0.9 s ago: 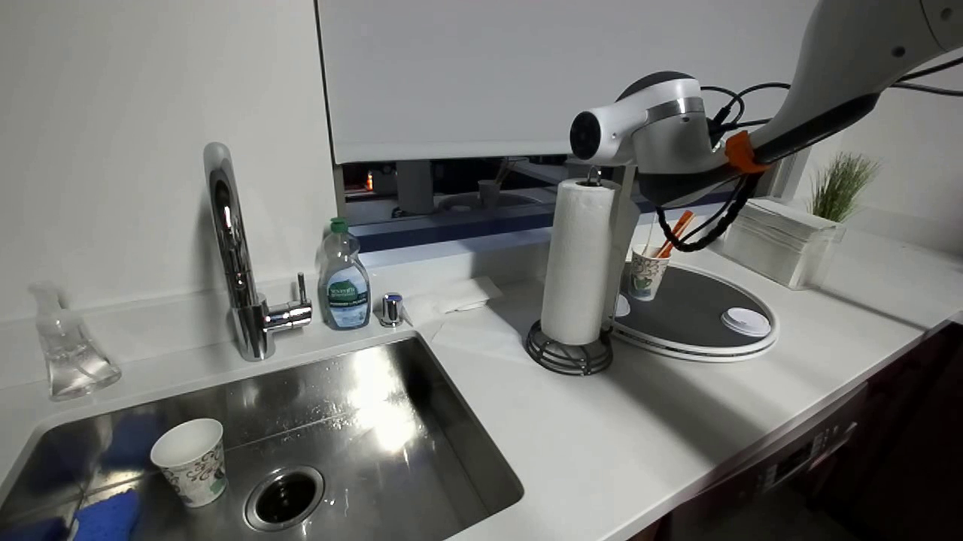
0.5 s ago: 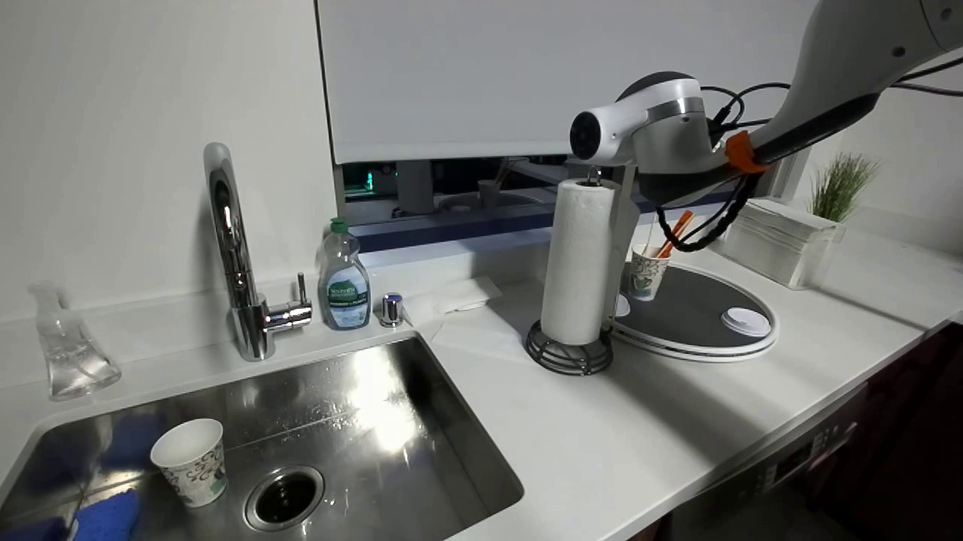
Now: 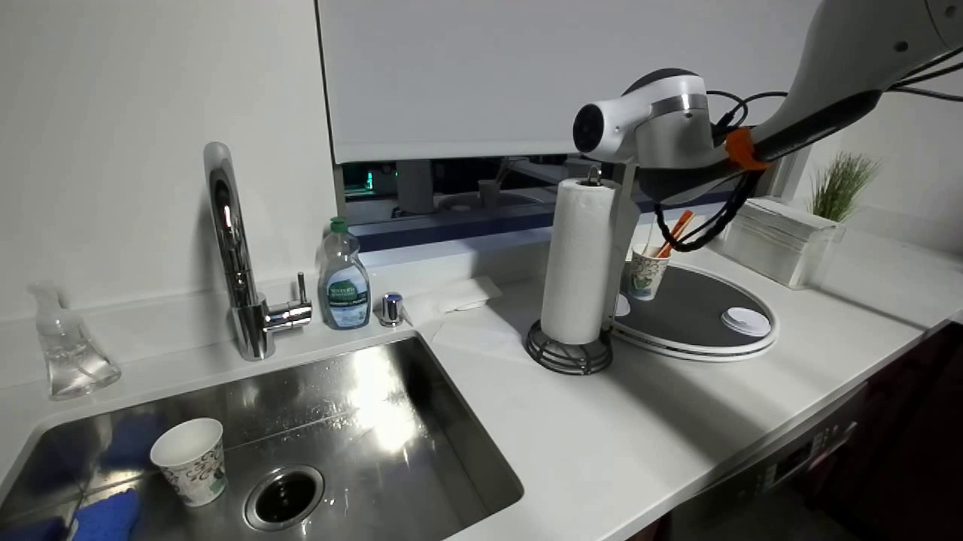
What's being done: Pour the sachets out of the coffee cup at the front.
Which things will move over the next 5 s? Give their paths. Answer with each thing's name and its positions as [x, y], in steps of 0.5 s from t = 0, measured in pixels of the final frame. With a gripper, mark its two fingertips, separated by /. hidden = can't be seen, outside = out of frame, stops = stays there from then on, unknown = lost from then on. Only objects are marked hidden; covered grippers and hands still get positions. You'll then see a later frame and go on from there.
patterned paper coffee cup: hidden hidden [711, 171] [722, 167] [766, 154] [774, 140] [751, 125] [730, 113] [718, 101] [721, 104] [727, 125]
brown sachet: hidden hidden hidden hidden hidden hidden hidden hidden [678, 182] [644, 310] [644, 310]
gripper: [699, 148]/[698, 149] [700, 153]/[699, 154] [708, 158]/[707, 159] [715, 156]/[714, 157] [754, 141]/[753, 142] [757, 128]/[756, 129] [730, 111]/[730, 113] [705, 95]/[705, 96] [702, 83]/[702, 84] [702, 79]/[702, 81] [727, 97]/[726, 99]

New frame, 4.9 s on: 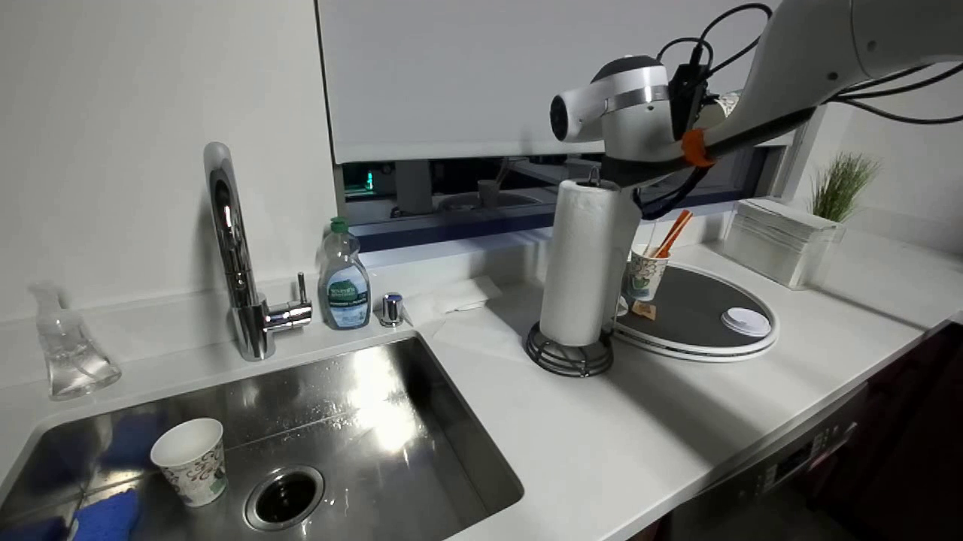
patterned paper coffee cup: [727, 117] [727, 144] [728, 172] [727, 198] [715, 208] [703, 218] [704, 234] [727, 258] [721, 266] [708, 270] [697, 274]
gripper: [715, 94]/[715, 96] [765, 111]/[764, 112] [757, 164]/[755, 165] [735, 181]/[733, 181] [736, 204]/[734, 204] [720, 207]/[719, 206] [744, 215]/[742, 215] [756, 239]/[754, 238] [733, 236]/[731, 236] [716, 247]/[714, 246] [722, 264]/[721, 263]

